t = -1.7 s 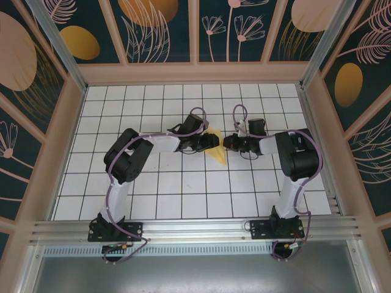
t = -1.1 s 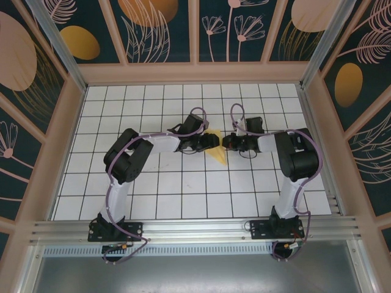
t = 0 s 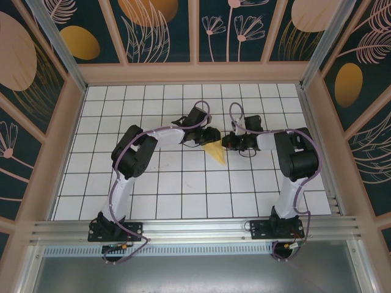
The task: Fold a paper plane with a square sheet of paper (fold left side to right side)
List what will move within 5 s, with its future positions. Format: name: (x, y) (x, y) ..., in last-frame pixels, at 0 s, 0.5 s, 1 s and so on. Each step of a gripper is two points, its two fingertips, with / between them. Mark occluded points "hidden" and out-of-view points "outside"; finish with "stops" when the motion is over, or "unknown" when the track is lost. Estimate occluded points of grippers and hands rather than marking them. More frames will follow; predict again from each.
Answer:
robot's right gripper: (221, 144)/(221, 144) (220, 143)/(222, 144) (218, 146)/(221, 147) (215, 152)/(217, 153) (217, 156)/(220, 157) (218, 157)/(221, 158) (220, 159)/(221, 159) (224, 158)/(226, 158) (216, 162)/(218, 162) stops

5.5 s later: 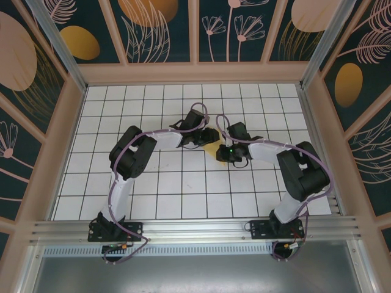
robot's left gripper: (212, 141)/(218, 139) (212, 141)/(218, 139) (212, 141)/(218, 139) (212, 140)/(217, 138) (212, 141)/(218, 139) (212, 140)/(218, 138) (212, 140)/(218, 138) (212, 140)/(218, 138) (209, 139)/(217, 136) (201, 128)/(208, 125) (195, 131)/(201, 129)
robot's right gripper: (218, 158)/(220, 158) (219, 158)/(222, 158) (222, 158)/(224, 158) (223, 158)/(225, 159) (225, 159)/(227, 160) (231, 164)/(233, 164) (222, 159)/(224, 159) stops

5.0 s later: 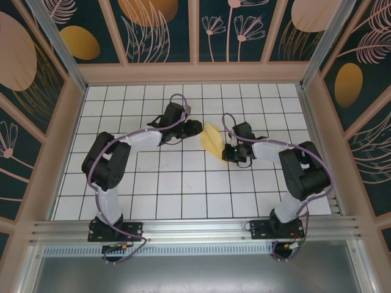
yellow folded paper: (213, 142) (213, 142) (213, 142) (213, 142) (212, 142) (212, 142) (212, 141) (213, 141) (213, 132) (213, 115) (213, 102)
robot's left gripper: (196, 131)/(201, 129) (216, 149)/(220, 148) (220, 149)/(223, 148) (218, 146)/(222, 145) (208, 136)/(212, 135) (203, 129)/(208, 128) (184, 120)/(193, 117) (207, 140)/(213, 137) (211, 137)/(217, 134) (214, 130)/(214, 130) (212, 95)/(212, 95)
robot's right gripper: (224, 158)/(225, 158) (224, 158)/(225, 158) (224, 158)/(225, 158) (224, 158)/(225, 158) (224, 158)/(225, 158) (223, 158)/(224, 158) (225, 143)/(232, 144) (235, 143)/(244, 145) (236, 145)/(245, 148) (241, 142)/(249, 148) (236, 136)/(240, 135)

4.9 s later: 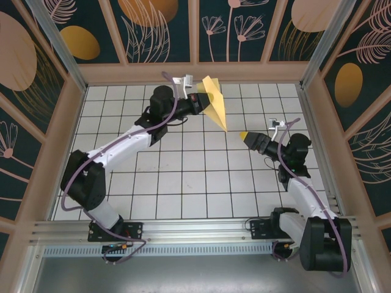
yellow folded paper: (213, 102) (216, 106) (216, 110) (217, 110) (218, 125) (216, 140) (215, 144) (214, 144) (215, 144) (216, 148) (217, 148)
robot's left gripper: (212, 97)/(212, 97) (214, 102)/(214, 102) (216, 104)/(216, 104) (206, 107)/(213, 106) (136, 106)/(152, 100) (125, 112)/(142, 104) (142, 115)/(160, 107) (196, 136)/(209, 131) (208, 140)/(216, 136) (212, 142)/(212, 142) (213, 142)/(213, 142)
robot's right gripper: (241, 133)/(246, 135) (224, 130)/(227, 128) (222, 124)/(224, 123) (224, 122)/(225, 122) (222, 133)/(223, 133) (214, 154)/(218, 151) (208, 153)/(223, 148) (242, 142)/(255, 148) (242, 143)/(253, 149) (243, 143)/(250, 149) (231, 142)/(236, 146)

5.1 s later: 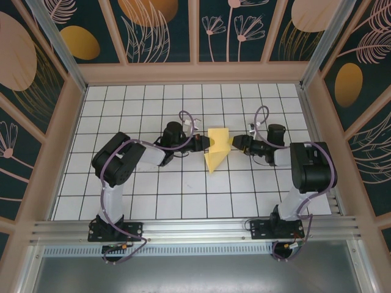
yellow folded paper: (218, 148) (217, 150) (216, 152) (215, 153) (215, 153) (217, 148) (219, 146) (214, 154) (211, 154) (209, 151) (214, 153)
robot's left gripper: (213, 142)/(213, 142) (210, 143)/(214, 142) (190, 126)/(200, 127) (204, 154)/(215, 157) (207, 154)/(220, 158) (204, 145)/(220, 149) (200, 144)/(217, 148) (201, 145)/(217, 149) (205, 159)/(219, 164) (197, 146)/(214, 150) (194, 145)/(212, 149)
robot's right gripper: (229, 141)/(233, 144) (225, 143)/(225, 143) (225, 145)/(225, 145) (223, 146)/(224, 147) (223, 147)/(223, 147) (224, 142)/(224, 142) (227, 137)/(227, 137) (220, 147)/(220, 147) (220, 147)/(220, 147) (213, 143)/(213, 143) (219, 145)/(219, 145)

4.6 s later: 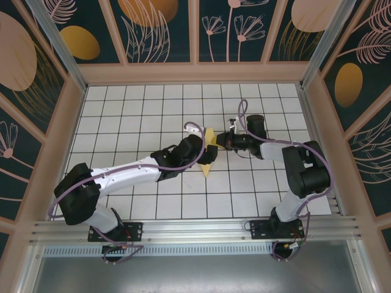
yellow folded paper: (208, 151) (215, 153) stops
robot's left gripper: (196, 145)/(213, 148) (195, 146)/(212, 150) (204, 158)/(218, 163) (205, 160)/(219, 165) (213, 160)/(226, 167) (212, 163)/(226, 170) (212, 163)/(225, 169) (211, 162)/(223, 167) (207, 164)/(219, 169) (209, 164)/(219, 168) (211, 164)/(217, 167)
robot's right gripper: (212, 142)/(212, 142) (222, 147)/(222, 147) stops

